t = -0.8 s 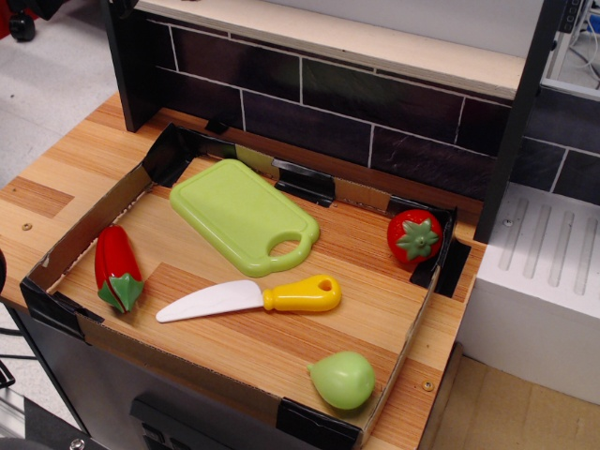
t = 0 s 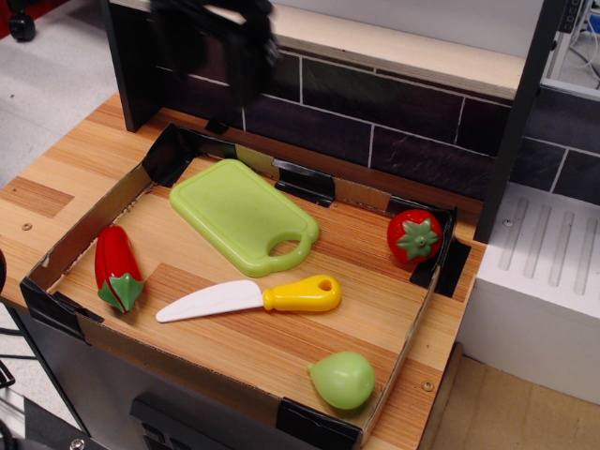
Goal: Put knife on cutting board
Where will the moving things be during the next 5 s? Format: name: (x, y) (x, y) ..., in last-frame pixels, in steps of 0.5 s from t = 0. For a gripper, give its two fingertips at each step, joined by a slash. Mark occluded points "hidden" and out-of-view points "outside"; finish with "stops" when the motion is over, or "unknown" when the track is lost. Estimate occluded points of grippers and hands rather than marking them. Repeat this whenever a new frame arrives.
toy knife with white blade and yellow handle: (255, 298) (255, 298) (255, 298) (255, 298) (255, 299) (255, 301) (256, 298) (272, 279) (278, 250) (265, 231) (249, 217)
black robot gripper: (247, 101)/(187, 71) (291, 186)/(243, 148) (336, 272)/(298, 224) (351, 317)/(319, 264) (344, 333)/(314, 277) (336, 334)/(311, 289) (336, 322)/(318, 289) (354, 299)/(335, 267) (355, 271)/(337, 240) (337, 257)/(322, 225) (318, 244)/(305, 212)

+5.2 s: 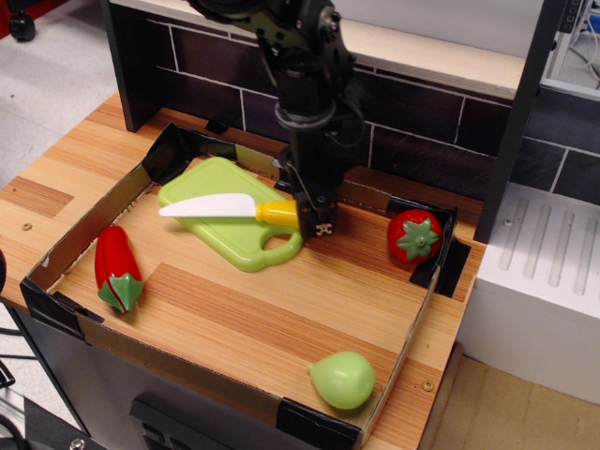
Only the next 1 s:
black robot gripper: (316, 235)/(302, 203) (290, 225)/(269, 182) (317, 203)/(289, 160)

